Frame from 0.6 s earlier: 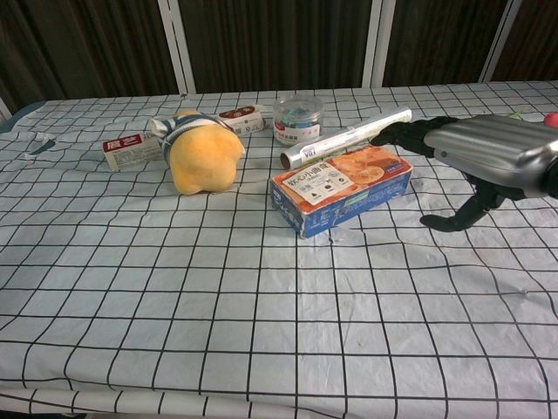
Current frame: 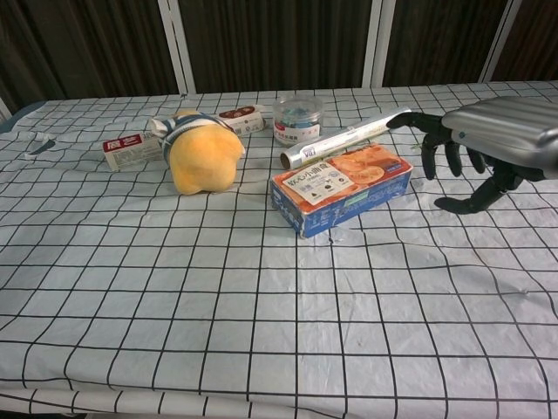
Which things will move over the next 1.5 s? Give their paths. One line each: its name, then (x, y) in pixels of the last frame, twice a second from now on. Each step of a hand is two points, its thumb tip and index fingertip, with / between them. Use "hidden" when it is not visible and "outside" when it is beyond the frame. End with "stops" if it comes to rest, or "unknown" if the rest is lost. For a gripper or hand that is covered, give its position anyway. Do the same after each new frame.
five-fingered robot hand: (435, 203)/(387, 125) (414, 201)/(376, 163) (399, 201)/(363, 177) (417, 210)/(376, 165)

